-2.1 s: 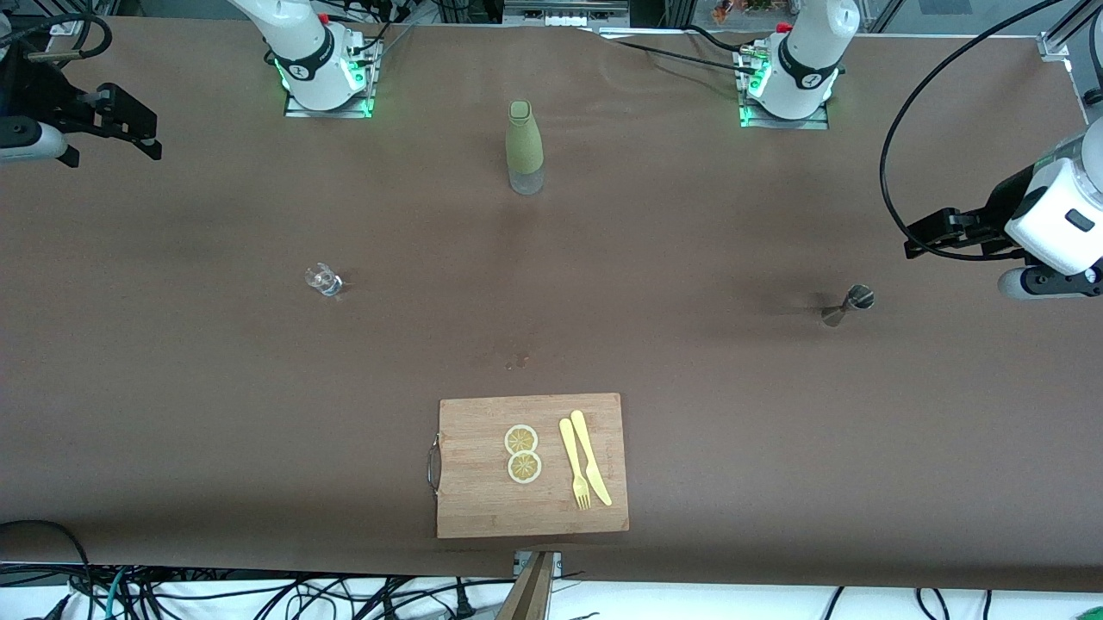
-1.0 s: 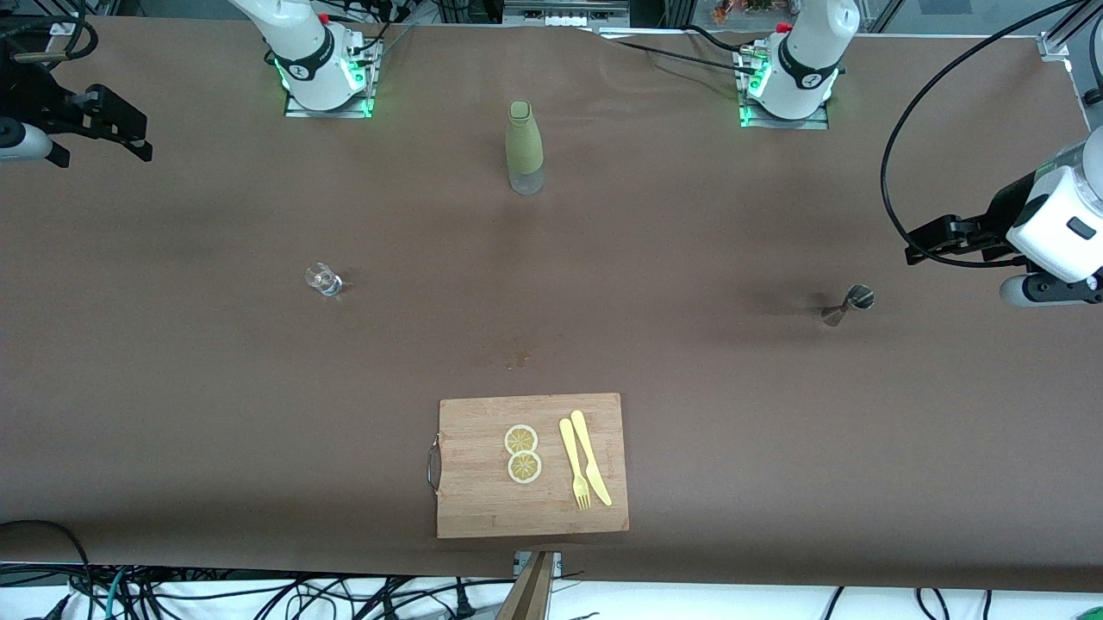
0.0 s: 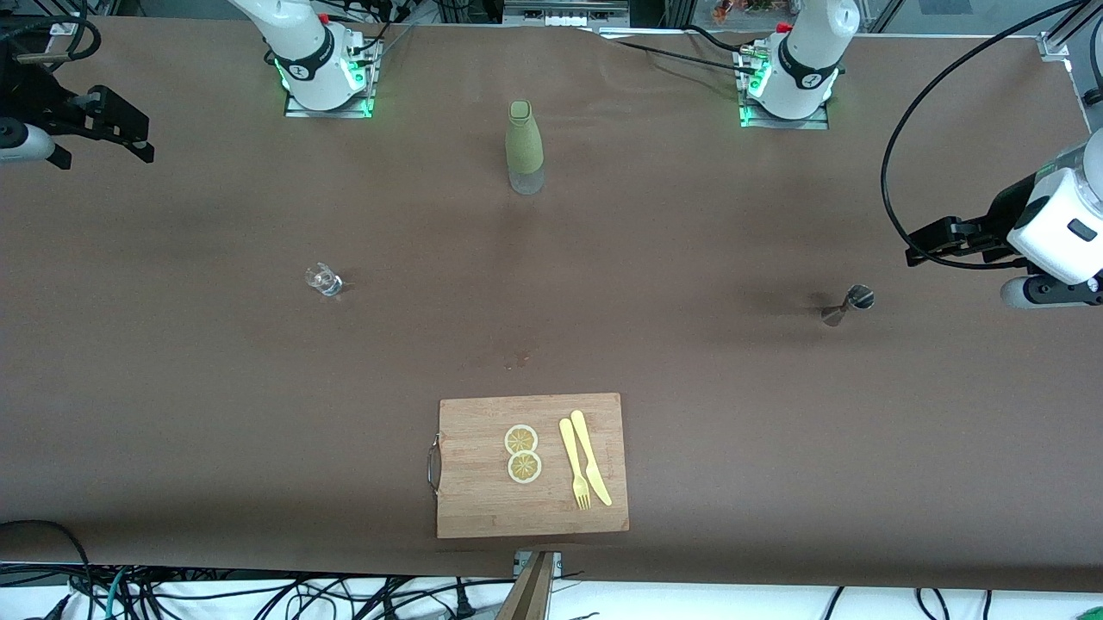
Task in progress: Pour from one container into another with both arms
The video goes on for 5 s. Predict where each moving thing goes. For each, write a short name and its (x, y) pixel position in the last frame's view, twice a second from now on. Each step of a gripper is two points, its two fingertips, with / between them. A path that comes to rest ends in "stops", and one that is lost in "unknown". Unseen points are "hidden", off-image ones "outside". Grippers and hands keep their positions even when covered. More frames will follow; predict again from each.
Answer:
robot's left gripper: (913, 257)/(983, 253) (913, 257)/(983, 253) (931, 261)/(1001, 255) (958, 262)/(1024, 252) (954, 265)/(1018, 268) (959, 263)/(999, 301) (961, 247)/(971, 297) (939, 243)/(938, 295) (923, 248)/(922, 298) (895, 268)/(901, 315) (865, 280)/(873, 323)
robot's right gripper: (71, 163)/(148, 157) (83, 177)/(157, 171) (109, 210)/(178, 205) (119, 219)/(188, 213) (118, 203)/(188, 196) (121, 204)/(191, 196) (123, 203)/(192, 196) (139, 204)/(205, 189) (171, 218)/(210, 165) (195, 234)/(202, 174) (215, 257)/(209, 208)

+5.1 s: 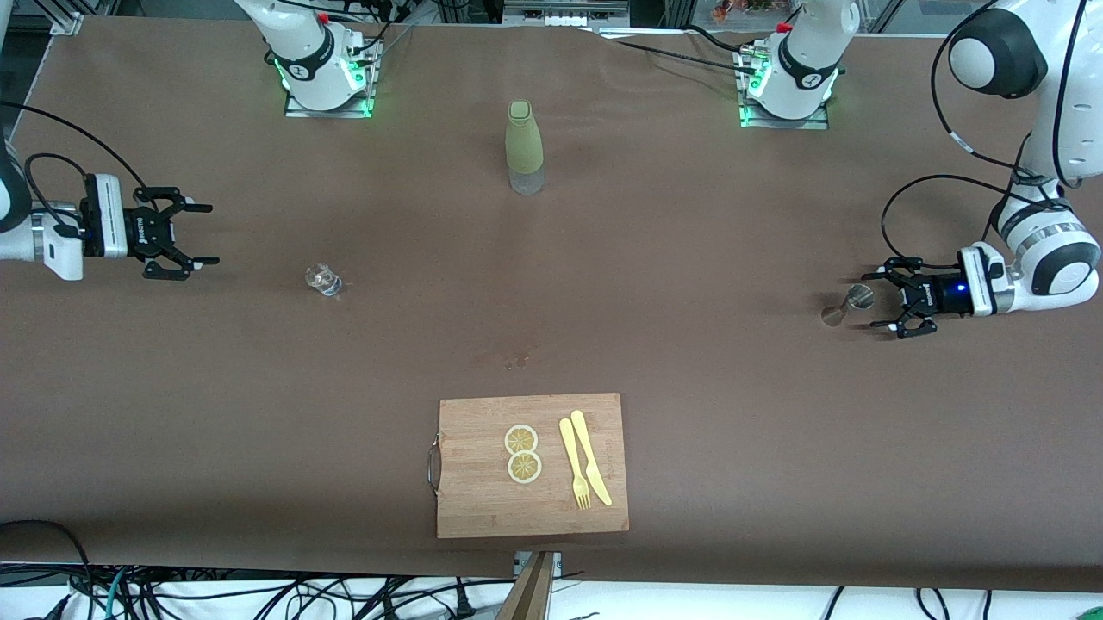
metal jigger: (848, 305) (848, 305) (844, 305) (841, 305) (826, 306) (732, 315) (637, 323) (577, 328) (545, 327) (533, 327) (532, 326)
robot's left gripper: (863, 281)/(871, 324) (839, 287)/(845, 331) (836, 295)/(840, 322) (834, 303)/(836, 313) (818, 310)/(820, 320) (725, 330)/(725, 341) (625, 325)/(624, 336) (570, 326)/(569, 337) (538, 325)/(537, 336) (529, 324)/(529, 335) (527, 323)/(526, 334)
robot's right gripper: (217, 259)/(211, 210) (253, 275)/(249, 232) (282, 293)/(281, 251) (298, 302)/(298, 261) (309, 300)/(308, 260) (314, 298)/(313, 259) (322, 295)/(321, 256) (331, 296)/(331, 256) (340, 296)/(339, 257) (345, 286)/(345, 264) (347, 279)/(347, 272)

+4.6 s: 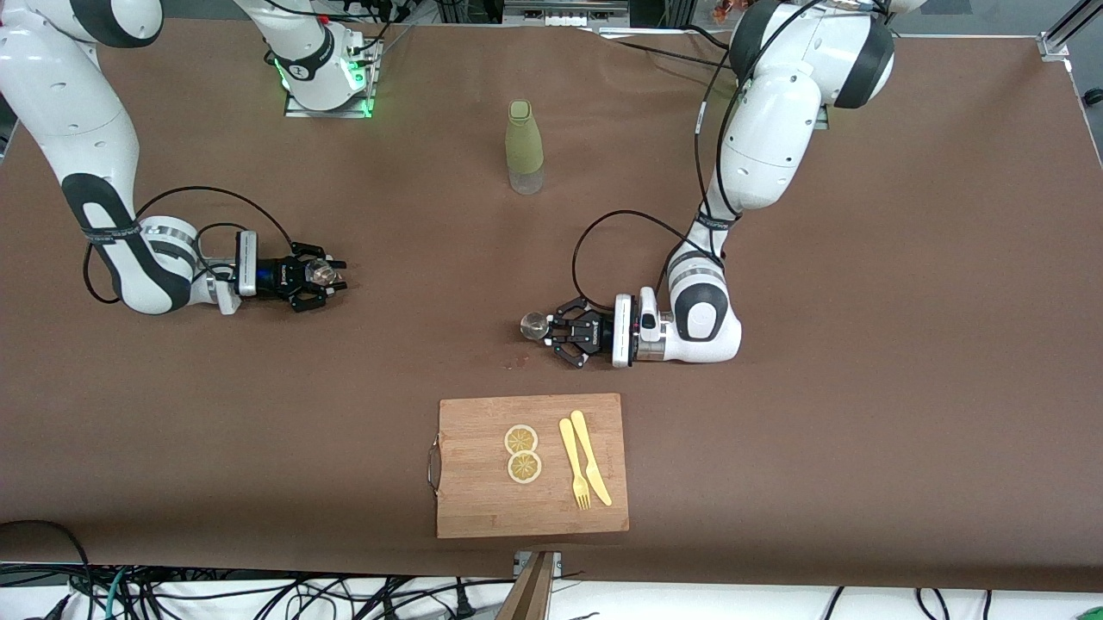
small clear glass: (322, 274) (324, 279) (339, 284) (400, 295) (415, 309) (431, 323) (453, 334) (466, 330) (474, 325) (481, 320) (484, 317)
metal jigger: (533, 327) (532, 325) (531, 324) (531, 324) (522, 323) (513, 322) (507, 321) (509, 326) stops
robot's left gripper: (529, 325)/(529, 335) (527, 323)/(527, 334) (527, 322)/(526, 332) (527, 322)/(526, 332) (522, 322)/(521, 332) (511, 320)/(511, 330) (506, 320)/(505, 330) (508, 327)/(507, 338) stops
robot's right gripper: (346, 284)/(346, 265) (348, 281)/(348, 274) (367, 291)/(367, 285) (431, 299)/(431, 293) (453, 312)/(453, 305) (461, 338)/(462, 330) (482, 347)/(484, 340) (488, 345)/(490, 338) (495, 340)/(497, 333) (499, 333)/(501, 326) (498, 328)/(500, 321)

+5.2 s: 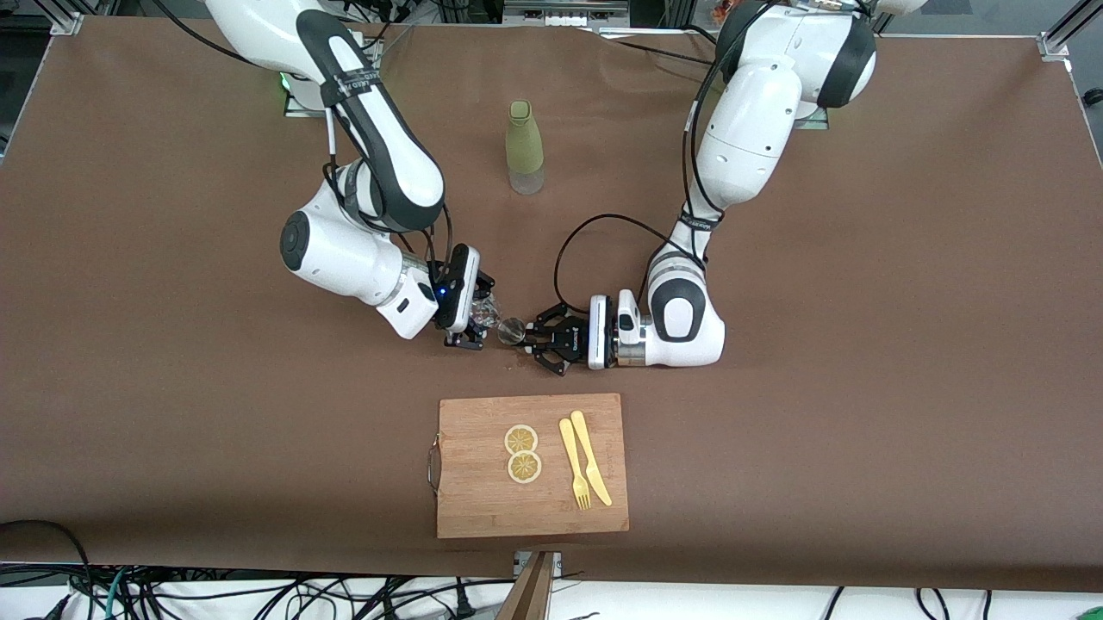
small clear glass: (484, 315) (488, 312) (493, 310) (493, 311) (495, 313) (495, 300) (449, 292) (358, 307) (313, 305) (290, 292) (290, 288)
metal jigger: (512, 332) (512, 332) (512, 332) (511, 332) (511, 332) (522, 340) (588, 348) (696, 342) (794, 323) (845, 300) (850, 294)
robot's left gripper: (510, 334)/(510, 344) (510, 334)/(509, 344) (509, 333)/(508, 344) (509, 333)/(508, 344) (508, 333)/(508, 343) (514, 338)/(514, 349) (568, 353)/(568, 364) (688, 344)/(687, 354) (793, 321)/(793, 331) (836, 301)/(836, 310) (836, 294)/(836, 303)
robot's right gripper: (496, 327)/(498, 320) (498, 324)/(499, 317) (502, 321)/(504, 314) (503, 322)/(504, 316) (505, 325)/(506, 318) (517, 321)/(519, 313) (486, 322)/(488, 314) (394, 324)/(394, 316) (350, 311)/(350, 304) (316, 296)/(316, 289) (320, 292)/(319, 285)

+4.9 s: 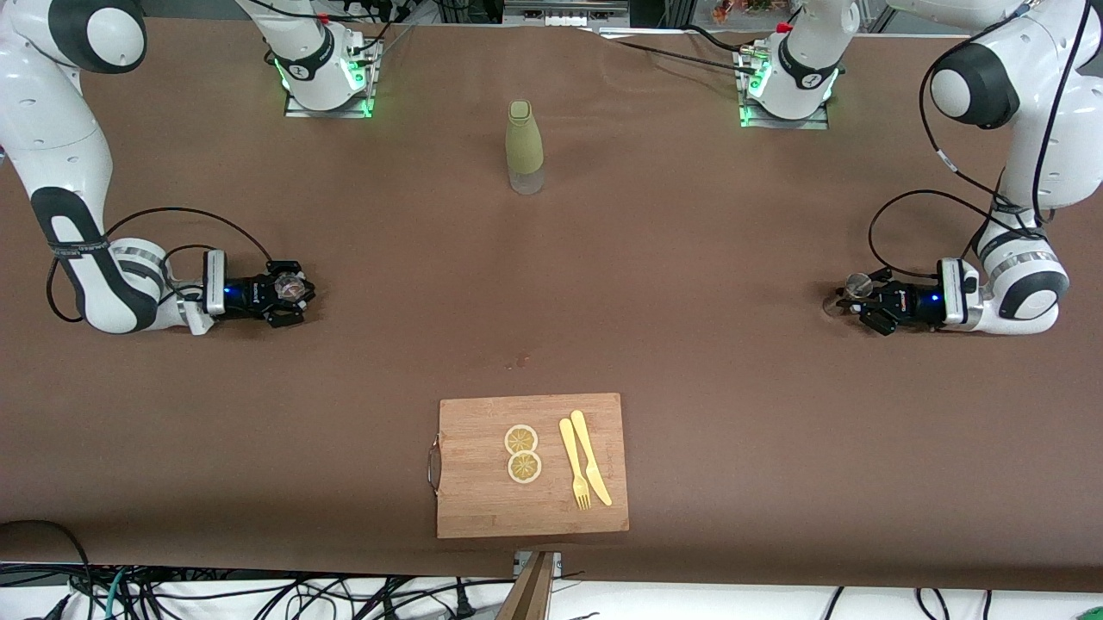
robot's left gripper: (837, 294)/(837, 303) (839, 294)/(840, 316) (877, 297)/(875, 342) (902, 301)/(902, 344) (885, 301)/(901, 334) (861, 298)/(902, 326) (896, 309)/(950, 336) (915, 272)/(979, 284) (927, 229)/(1000, 236) (903, 232)/(973, 236) (898, 235)/(968, 237)
robot's right gripper: (320, 292)/(319, 286) (318, 299)/(317, 278) (296, 313)/(293, 274) (233, 325)/(230, 285) (156, 336)/(160, 287) (125, 315)/(144, 257) (96, 307)/(140, 255) (104, 260)/(167, 231) (120, 190)/(187, 183) (112, 147)/(183, 142) (91, 163)/(163, 156)

